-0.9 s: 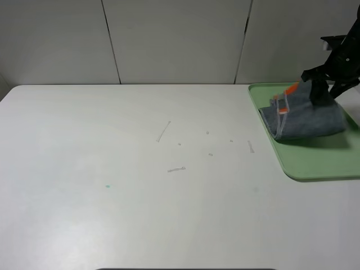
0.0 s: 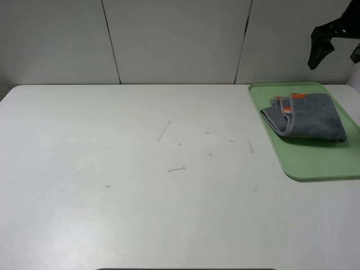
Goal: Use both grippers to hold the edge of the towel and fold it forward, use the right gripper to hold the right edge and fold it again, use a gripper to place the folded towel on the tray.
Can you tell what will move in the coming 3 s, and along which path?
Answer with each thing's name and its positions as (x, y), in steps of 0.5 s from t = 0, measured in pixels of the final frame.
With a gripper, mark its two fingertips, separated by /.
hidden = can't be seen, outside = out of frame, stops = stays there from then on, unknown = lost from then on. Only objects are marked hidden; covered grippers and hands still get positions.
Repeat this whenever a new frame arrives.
right gripper: (312, 69)/(355, 63) (320, 65)/(359, 59) outside outside outside outside outside

